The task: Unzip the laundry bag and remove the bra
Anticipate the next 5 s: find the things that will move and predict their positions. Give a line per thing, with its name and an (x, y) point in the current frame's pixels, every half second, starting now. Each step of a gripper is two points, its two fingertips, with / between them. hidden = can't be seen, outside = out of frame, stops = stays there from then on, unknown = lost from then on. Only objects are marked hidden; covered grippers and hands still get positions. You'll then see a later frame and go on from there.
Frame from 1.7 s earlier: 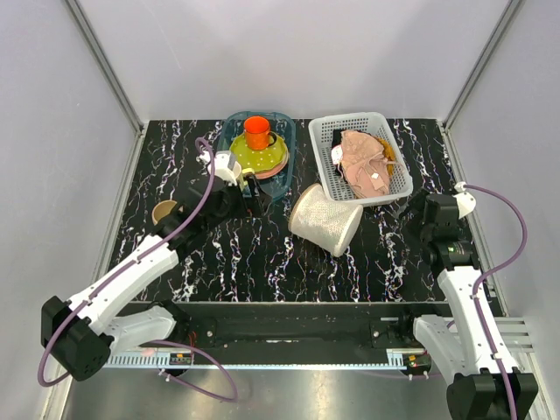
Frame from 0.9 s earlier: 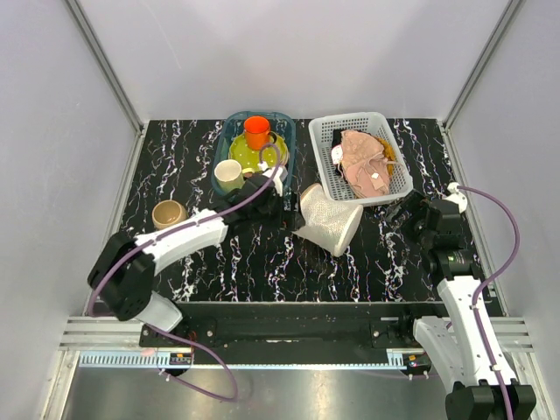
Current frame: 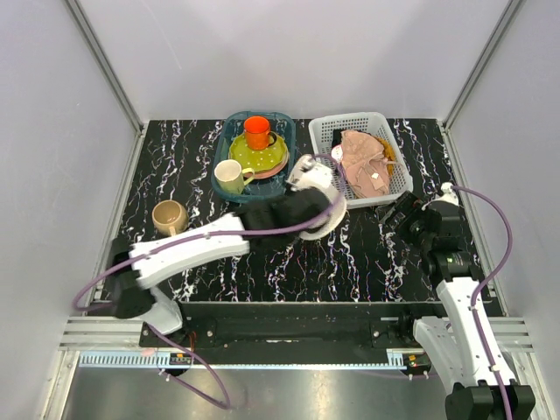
white mesh laundry bag: (317, 199) (299, 214) (282, 229) (277, 232) (275, 232) (278, 229) (282, 226) (273, 230) (267, 231) stops
robot's left gripper: (294, 203)/(296, 204) (279, 217)/(305, 237) (233, 211)/(263, 213) (218, 206)/(247, 201) (217, 211)/(245, 205) (218, 224)/(245, 218) (235, 238)/(254, 230) (250, 232)/(257, 228) (250, 231)/(250, 231) stops
robot's right gripper: (378, 210)/(400, 225) (379, 212)/(401, 227) (350, 218)/(370, 228) (292, 252)/(314, 253) (282, 240)/(297, 241) (287, 238)/(287, 238) (285, 226)/(285, 226) (286, 224)/(286, 224) (296, 217)/(311, 225) (284, 241)/(300, 249) (277, 237)/(288, 243)

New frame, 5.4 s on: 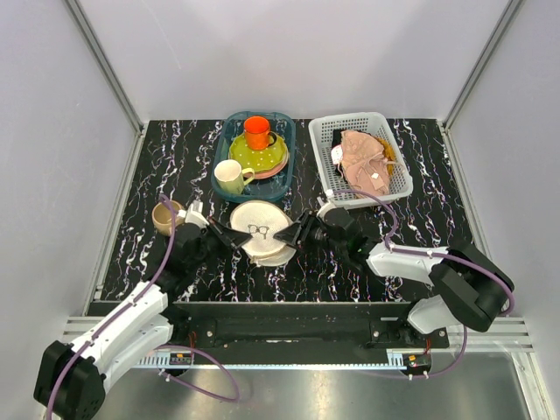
robot's left gripper: (250, 235)/(250, 235) (244, 244)/(255, 233) (244, 244)/(255, 234) (242, 245)/(256, 234) (248, 239)/(248, 239) (247, 231)/(247, 231) stops
robot's right gripper: (275, 236)/(280, 240) (281, 227)/(281, 227) (276, 231)/(276, 231) (279, 231)/(279, 231) (278, 230)/(290, 234) (272, 240)/(286, 238) (260, 264)/(273, 261) (253, 265)/(265, 262) (253, 257)/(266, 255) (259, 255)/(264, 254) (274, 253)/(274, 253)

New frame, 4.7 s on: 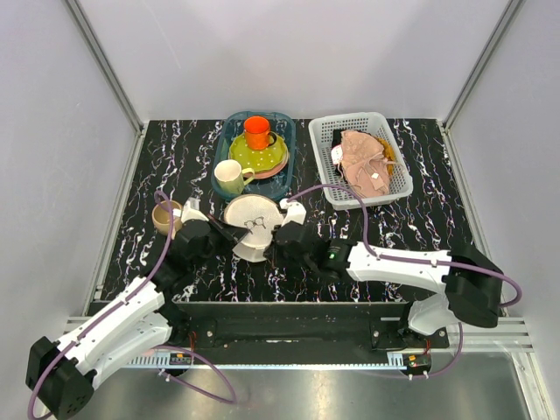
white mesh laundry bag: (254, 228) (258, 229) (270, 230) (284, 230) (288, 230) (289, 230) (298, 228) (304, 229) (304, 232) (306, 232) (308, 226)
robot's left gripper: (246, 230)/(246, 230) (248, 230)/(248, 230) (260, 228)/(260, 228) (262, 220)/(283, 212) (261, 240)/(280, 229) (280, 241)/(281, 240) (280, 230)/(280, 230) (272, 217)/(296, 211) (270, 241)/(291, 232) (291, 234)/(291, 234) (289, 213)/(289, 213)
robot's right gripper: (266, 253)/(266, 253) (281, 253)/(281, 253) (291, 257)/(291, 257) (294, 258)/(294, 258) (292, 260)/(292, 260) (293, 259)/(293, 259) (318, 247)/(318, 247) (305, 252)/(305, 252) (302, 253)/(302, 253) (307, 251)/(307, 251) (319, 251)/(319, 251)

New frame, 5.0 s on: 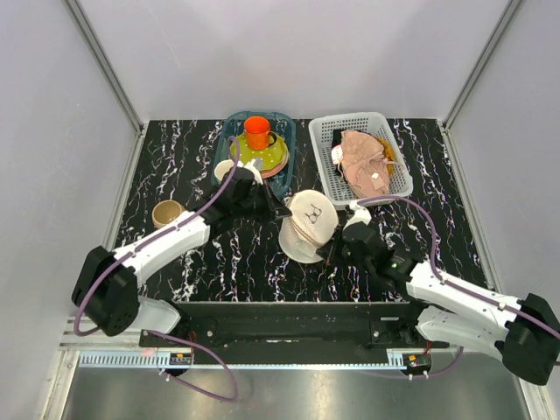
robot's left gripper: (290, 212)/(290, 212) (278, 223)/(299, 217) (297, 232)/(297, 232) (290, 210)/(290, 210) (282, 210)/(303, 204) (296, 229)/(312, 221) (293, 220)/(293, 220) (289, 208)/(296, 206) (296, 225)/(315, 221) (295, 235)/(315, 227) (305, 225)/(305, 225)
robot's right gripper: (318, 251)/(318, 251) (311, 252)/(311, 252) (315, 250)/(315, 250) (332, 240)/(332, 240) (319, 238)/(319, 238) (316, 240)/(316, 240) (337, 241)/(337, 241) (332, 239)/(332, 239) (325, 238)/(325, 238) (325, 237)/(325, 237) (335, 241)/(335, 241)

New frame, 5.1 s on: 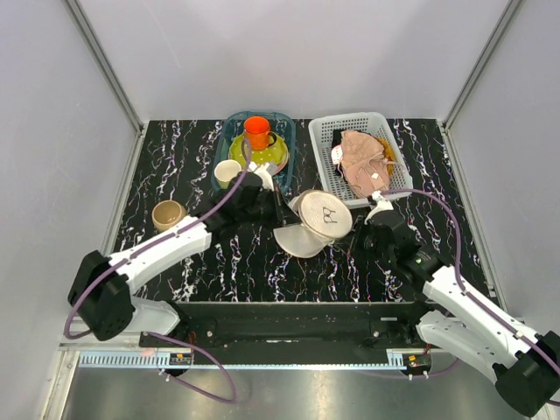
white mesh laundry bag: (312, 223) (303, 231) (300, 235) (302, 237) (302, 236) (303, 237) (309, 238) (311, 242) (300, 240) (296, 240) (293, 240)
orange bra with black straps: hidden (305, 234) (301, 235) (301, 236) (297, 234) (297, 235) (297, 237) (294, 237) (284, 238) (281, 239) (279, 240)
robot's left gripper: (300, 220)/(300, 220) (291, 216)/(303, 214) (287, 222)/(307, 218) (273, 222)/(295, 217) (279, 225)/(279, 225) (279, 227)/(279, 227) (284, 226)/(284, 226) (287, 219)/(287, 219) (277, 232)/(277, 232) (271, 232)/(271, 232) (268, 233)/(268, 233)
robot's right gripper: (338, 243)/(338, 243) (335, 241)/(335, 241) (328, 234)/(328, 234) (332, 246)/(338, 248) (337, 221)/(350, 223) (315, 220)/(322, 220) (345, 227)/(349, 228) (351, 227)/(362, 234) (296, 233)/(305, 233) (277, 238)/(287, 239) (271, 239)/(271, 239)

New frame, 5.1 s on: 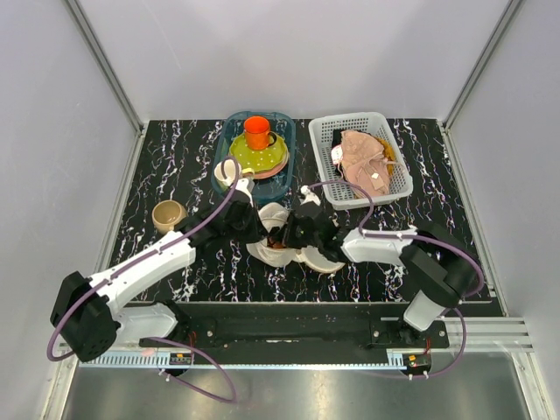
white mesh laundry bag: (292, 240) (300, 243) (309, 248) (312, 258) (313, 258) (315, 257) (310, 258) (306, 259) (303, 260) (302, 264) (301, 270)
orange bra with black straps: (278, 240) (294, 238) (302, 240) (306, 251) (309, 242) (314, 203) (349, 170) (353, 172) (349, 179) stops
robot's left gripper: (267, 233)/(267, 233) (266, 230)/(266, 230) (278, 238)/(278, 238) (284, 248)/(284, 248) (288, 248)/(288, 248) (289, 248)/(289, 248) (280, 248)/(280, 248) (273, 247)/(273, 247) (275, 249)/(275, 249) (273, 261)/(273, 261) (274, 270)/(274, 270)
robot's right gripper: (275, 238)/(275, 238) (304, 228)/(304, 228) (308, 231)/(308, 231) (311, 227)/(311, 227) (307, 192)/(307, 192) (327, 152)/(327, 152) (355, 105)/(355, 105) (337, 129)/(357, 136) (334, 175)/(352, 179) (284, 254)/(293, 253) (282, 274)/(296, 274)

